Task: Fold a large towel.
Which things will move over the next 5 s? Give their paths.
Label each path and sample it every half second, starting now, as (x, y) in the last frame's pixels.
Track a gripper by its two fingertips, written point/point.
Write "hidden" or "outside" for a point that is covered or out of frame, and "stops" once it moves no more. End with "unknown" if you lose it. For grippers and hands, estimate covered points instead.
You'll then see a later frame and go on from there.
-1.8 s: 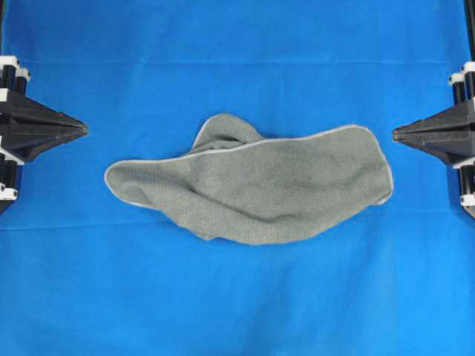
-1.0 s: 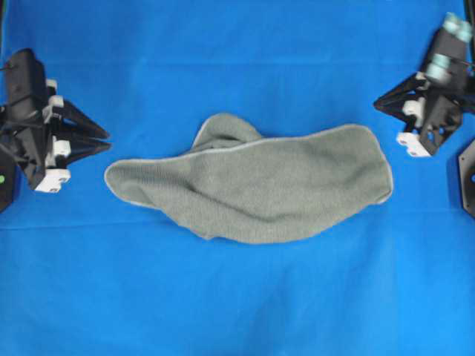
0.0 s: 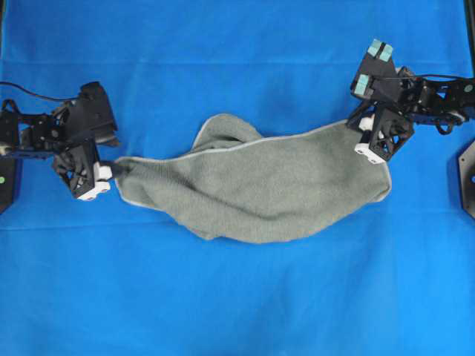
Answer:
large grey-green towel: (262, 180) (261, 177) (256, 137) (256, 84) (256, 30) (248, 35) (240, 69) (241, 99) (249, 97) (258, 95) (260, 128)
robot's left gripper: (118, 145)/(126, 176) (115, 152)/(117, 158) (103, 104)/(104, 112) outside/(113, 5) outside outside outside (38, 16)/(40, 23) outside outside (99, 82)/(102, 88)
robot's right gripper: (348, 130)/(356, 113) (349, 118)/(355, 106) (383, 75)/(389, 60) outside outside outside outside outside outside outside (423, 47)/(433, 37)

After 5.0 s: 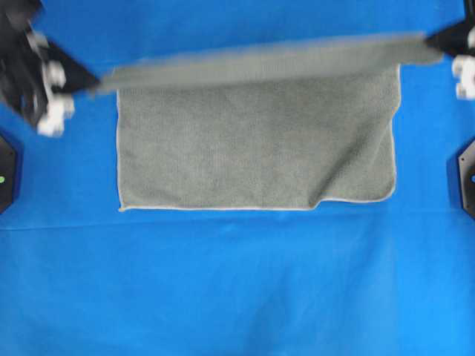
large grey-green towel: (260, 130) (258, 143) (258, 143) (258, 143) (258, 143) (258, 143) (258, 143) (261, 107) (264, 74) (269, 96) (269, 111)
robot's left gripper: (99, 86)/(103, 92) (114, 182)/(115, 188) (118, 187)/(120, 195) (113, 135)/(119, 179) (124, 79)/(138, 119) (124, 69)/(140, 104) (125, 90)/(128, 96) (118, 67)/(120, 74) (107, 57)/(109, 65) (168, 159)/(166, 169) (237, 255)/(233, 265)
robot's right gripper: (422, 50)/(432, 40) (402, 147)/(408, 137) (385, 167)/(396, 146) (379, 131)/(396, 93) (368, 101)/(393, 69) (369, 98)/(393, 67) (382, 92)/(390, 82) (398, 59)/(408, 47) (423, 44)/(432, 29) outside outside

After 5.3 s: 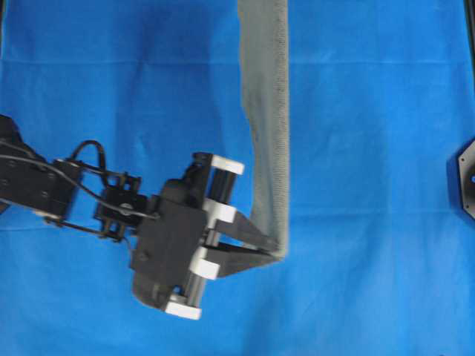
large grey-green towel: (266, 115) (361, 130) (377, 137) (319, 148) (287, 152) (273, 152) (266, 150) (264, 150) (264, 150) (264, 145) (264, 138)
robot's left gripper: (278, 265)/(274, 275) (399, 300)/(395, 310) (378, 296)/(376, 305) (288, 293)/(287, 302) (260, 291)/(259, 304) (215, 279)/(208, 334) (190, 164)/(190, 216) (182, 30)/(206, 62) (210, 23)/(234, 48) (216, 22)/(219, 26) outside
robot's right gripper: outside outside outside outside outside outside (291, 3)/outside (318, 14)/outside (296, 31)/(321, 4) (300, 24)/(309, 14) outside

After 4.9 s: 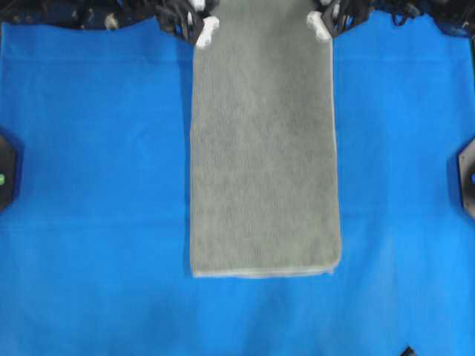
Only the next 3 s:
large grey-green towel: (264, 139) (264, 136) (264, 187) (264, 196) (264, 198) (264, 199) (265, 205)
robot's left gripper: outside/(220, 1) (218, 23)/(221, 27) (211, 164)/(211, 170) (210, 221)/(210, 227) (206, 223)/(204, 261) (188, 258)/(175, 305) (146, 196)/(129, 250)
robot's right gripper: outside (320, 14)/(331, 1) (330, 147)/(334, 131) (326, 207)/(328, 191) (328, 245)/(328, 202) (337, 288)/(327, 239) (403, 195)/(392, 135)

